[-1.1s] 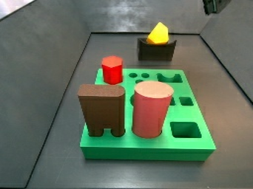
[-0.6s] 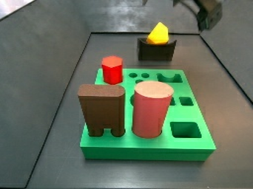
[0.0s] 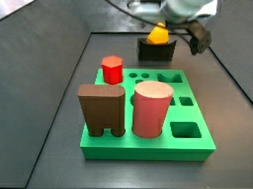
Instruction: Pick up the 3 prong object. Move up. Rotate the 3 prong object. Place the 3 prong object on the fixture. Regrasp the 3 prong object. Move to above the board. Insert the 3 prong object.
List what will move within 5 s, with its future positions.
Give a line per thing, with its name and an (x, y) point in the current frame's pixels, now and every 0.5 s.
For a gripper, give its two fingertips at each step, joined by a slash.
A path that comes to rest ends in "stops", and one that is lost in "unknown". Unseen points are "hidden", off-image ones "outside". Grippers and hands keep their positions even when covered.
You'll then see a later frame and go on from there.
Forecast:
yellow three-prong object: (158, 36) (158, 36) (158, 36) (158, 26) (159, 11) (160, 0) hidden hidden hidden hidden hidden
gripper: (168, 28)/(144, 28) (166, 41)/(144, 41) (167, 42)/(144, 42) (162, 34)/(151, 33) (163, 15)/(152, 13) outside outside outside outside outside outside

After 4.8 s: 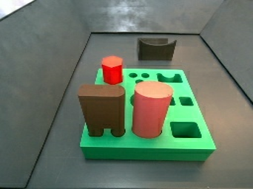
yellow three-prong object: hidden (133, 0) (137, 11) (141, 21) (144, 32) (145, 49) (144, 55) (143, 57) (142, 58) (141, 64) (141, 67)
gripper: outside outside (143, 11)/(124, 6) (141, 19)/(126, 13) (150, 34)/(137, 27) (150, 51)/(138, 44) (148, 57)/(137, 50) (147, 57)/(136, 50) (145, 59)/(134, 52) (145, 63)/(134, 56) (142, 76)/(132, 70)

